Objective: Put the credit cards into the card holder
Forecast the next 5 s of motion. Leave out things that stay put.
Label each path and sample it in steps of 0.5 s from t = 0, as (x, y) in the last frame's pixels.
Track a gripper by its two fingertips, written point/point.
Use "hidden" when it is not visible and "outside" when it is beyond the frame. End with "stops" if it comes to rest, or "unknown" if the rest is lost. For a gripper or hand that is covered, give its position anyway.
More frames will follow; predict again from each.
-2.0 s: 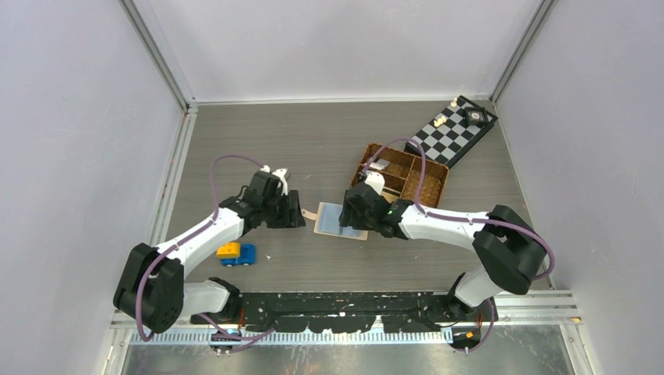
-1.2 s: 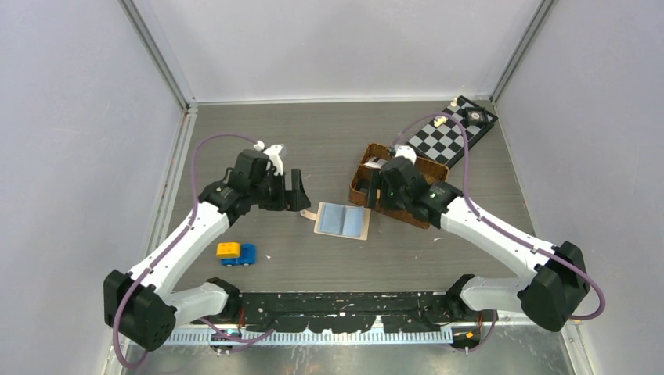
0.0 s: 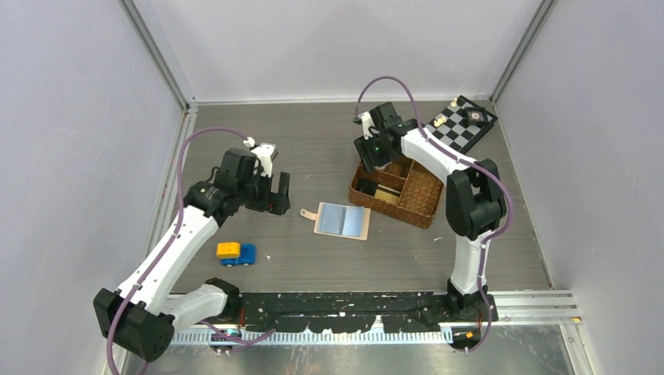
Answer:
orange credit card: hidden hidden hidden hidden (373, 172) (360, 187) (342, 207) (328, 222) (316, 219) (296, 207) (290, 203)
robot's left gripper: (261, 198)/(289, 204) (261, 199)/(289, 205) (261, 199)/(289, 205) (261, 199)/(289, 205) (261, 199)/(289, 205) (270, 201)/(295, 208) (299, 207)/(315, 219) (320, 224)/(324, 232) (315, 223)/(315, 223) (291, 210)/(292, 211) (290, 210)/(290, 211)
robot's right gripper: (365, 171)/(377, 164) (363, 174)/(372, 169) (364, 175)/(372, 170) (366, 174)/(371, 172) (368, 170)/(370, 169) (374, 154)/(374, 154) (348, 181)/(348, 181) (328, 211)/(328, 211) (329, 213)/(340, 207) (342, 232)/(354, 235) (341, 231)/(351, 234)

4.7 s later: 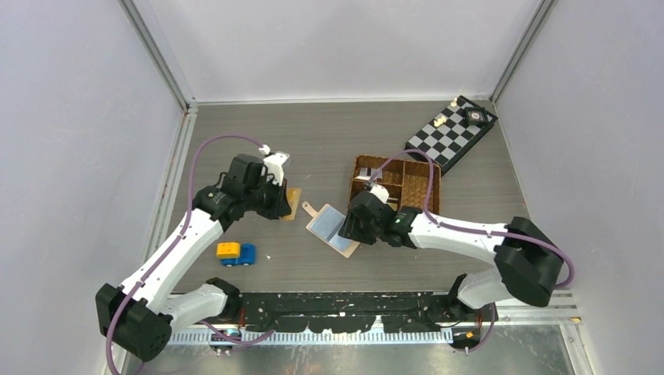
tan card holder with blue sleeves: (336, 230) (336, 230) (335, 230) (334, 232) (329, 237) (325, 243) (324, 249) (327, 252) stops
orange credit card: (290, 203) (290, 203) (290, 203) (293, 206) (299, 214) (304, 222) (313, 236) (322, 250) stops
robot's left gripper: (290, 210)/(291, 210) (290, 210)/(290, 211) (290, 210)/(290, 211) (290, 211)/(290, 211) (290, 211)/(291, 211) (301, 219)/(301, 219) (316, 244)/(316, 244) (323, 254)/(324, 254) stops
robot's right gripper: (340, 233)/(351, 236) (344, 231)/(355, 234) (345, 234)/(354, 237) (346, 236)/(356, 239) (345, 235)/(352, 238) (345, 241)/(345, 241) (344, 252)/(344, 252) stops

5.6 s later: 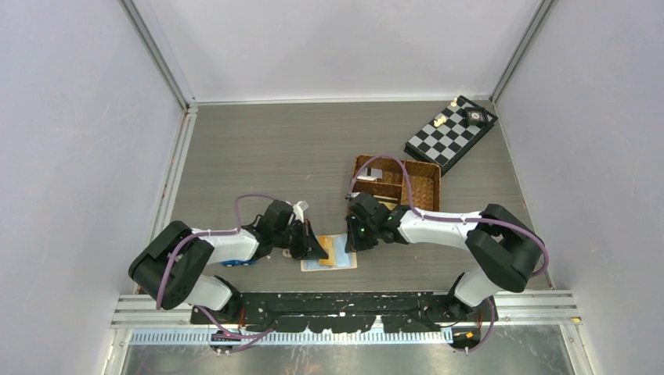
orange credit card: (326, 251) (326, 250) (327, 250) (327, 250) (328, 250) (329, 250) (334, 250) (341, 250) (348, 251) stops
robot's left gripper: (327, 256)/(327, 256) (328, 256)/(330, 255) (315, 253)/(324, 251) (316, 253)/(323, 252) (318, 253)/(323, 252) (320, 254)/(322, 254) (326, 254)/(327, 254) (336, 255)/(336, 255) stops
robot's right gripper: (347, 250)/(347, 250) (347, 250)/(347, 250) (348, 249)/(348, 249) (343, 249)/(353, 248) (349, 247)/(354, 246) (350, 247)/(350, 247) (349, 248)/(349, 248) (351, 249)/(351, 249) (363, 247)/(367, 247) stops

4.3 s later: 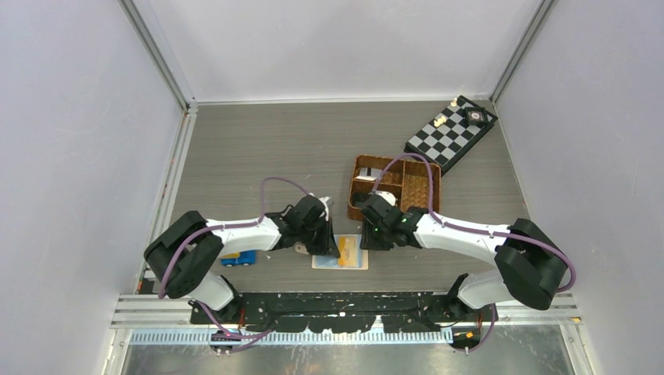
robot's left gripper: (338, 255)/(339, 255) (340, 254)/(341, 254) (342, 255)/(343, 255) (333, 247)/(343, 248) (309, 245)/(327, 247) (305, 253)/(319, 255) (308, 253)/(320, 254) (310, 252)/(322, 254) (309, 251)/(320, 253) (313, 247)/(325, 248) (310, 245)/(322, 246)
robot's right gripper: (362, 247)/(369, 247) (365, 249)/(369, 250) (363, 249)/(365, 249) (362, 244)/(366, 245) (355, 247)/(361, 249) (354, 249)/(359, 250) (354, 247)/(357, 247) (350, 244)/(353, 245) (344, 247)/(347, 247) (333, 247)/(342, 248) (326, 245)/(339, 246)

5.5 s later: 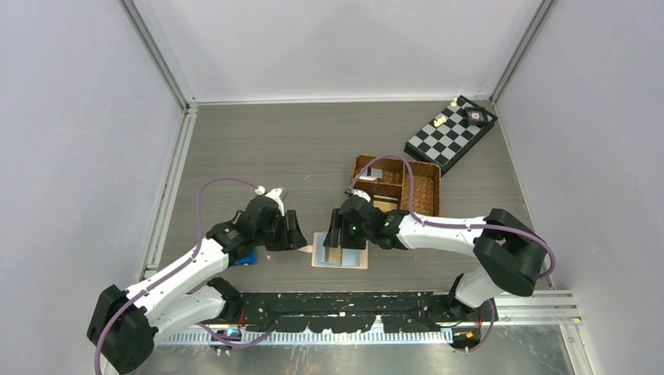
robot's left gripper: (291, 243)/(305, 242) (281, 227)/(303, 227) (269, 207)/(294, 211) (268, 208)/(292, 212) (268, 210)/(293, 214) (269, 211)/(293, 215) (270, 212)/(294, 216) (270, 212)/(295, 216) (271, 212)/(295, 216) (271, 212)/(295, 216) (280, 210)/(300, 216)
robot's right gripper: (325, 244)/(341, 245) (337, 208)/(360, 204) (365, 184)/(384, 174) (359, 187)/(374, 175) (357, 186)/(366, 179) (359, 187)/(366, 181) (359, 185)/(365, 180) (360, 184)/(364, 181) (362, 181)/(364, 180) (363, 170)/(364, 169) (366, 158)/(366, 158)

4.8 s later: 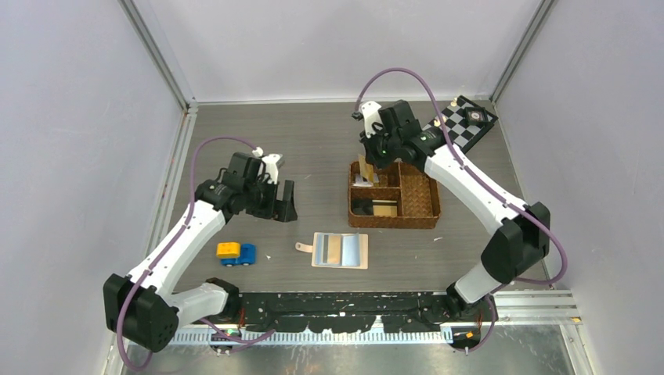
orange credit card: (366, 168) (354, 188) (331, 230) (329, 229) (326, 223) (339, 235) (344, 241) (346, 244) (346, 246) (346, 249) (346, 252)
robot's left gripper: (273, 212)/(296, 216) (297, 213)/(312, 222) (320, 229)/(326, 239) (326, 237)/(326, 237) (323, 230)/(324, 232) (304, 234)/(320, 235) (304, 243)/(318, 243) (307, 247)/(321, 247) (307, 250)/(320, 250) (307, 251)/(318, 251) (309, 251)/(314, 251)
robot's right gripper: (367, 160)/(367, 160) (361, 171)/(361, 171) (338, 216)/(338, 216) (332, 219)/(339, 213) (329, 220)/(329, 220) (344, 237)/(344, 237) (348, 241)/(348, 241) stops

